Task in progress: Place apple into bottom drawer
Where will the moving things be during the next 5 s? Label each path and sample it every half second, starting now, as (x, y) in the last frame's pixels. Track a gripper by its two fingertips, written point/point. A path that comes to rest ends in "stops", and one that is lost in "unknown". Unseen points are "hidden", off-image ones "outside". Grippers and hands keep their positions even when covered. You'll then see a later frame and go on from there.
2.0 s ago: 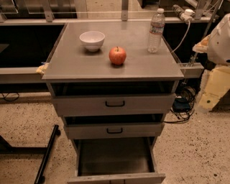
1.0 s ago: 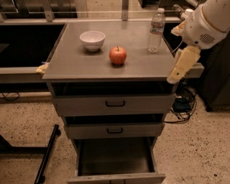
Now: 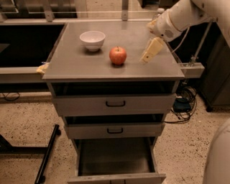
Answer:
red apple: (118, 56) (118, 56) (118, 56) (118, 56) (118, 56) (118, 56) (118, 56) (118, 57) (121, 67) (127, 83) (137, 97)
robot gripper: (142, 63)/(148, 25) (133, 65)/(139, 32) (125, 66)/(131, 36) (118, 67)/(124, 39) (112, 66)/(118, 42) (112, 63)/(114, 48) (112, 63)/(115, 49) (112, 64)/(114, 48) (116, 76)/(117, 58) (121, 92)/(122, 73) (131, 106)/(133, 88)

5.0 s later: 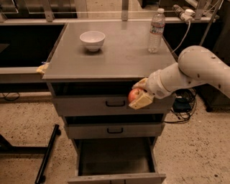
red apple: (137, 97) (141, 104) (144, 117) (147, 132) (147, 137) (146, 141) (145, 147) (145, 148) (146, 151) (146, 153) (146, 156)
robot gripper: (131, 106)/(133, 88) (136, 113)/(137, 96) (139, 126)/(140, 109) (143, 141)/(145, 125) (143, 145)/(144, 129) (142, 148)/(142, 133) (143, 155)/(141, 139) (143, 156)/(141, 141) (144, 158)/(141, 144) (144, 161)/(141, 146) (144, 164)/(142, 149)

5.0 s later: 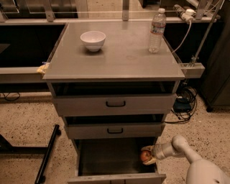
red apple: (146, 156) (145, 157) (143, 156) (140, 155) (136, 155) (134, 155) (128, 155) stops
robot gripper: (144, 164)/(142, 149) (143, 164)/(141, 150) (140, 163)/(139, 149) (138, 162)/(136, 148) (134, 162)/(133, 148) (132, 162)/(131, 148) (126, 162)/(125, 148) stops

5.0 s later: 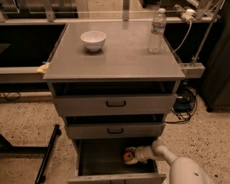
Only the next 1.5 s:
robot gripper: (126, 163)/(126, 149) (127, 166)/(127, 147) (127, 169)/(128, 144) (128, 170)/(129, 142)

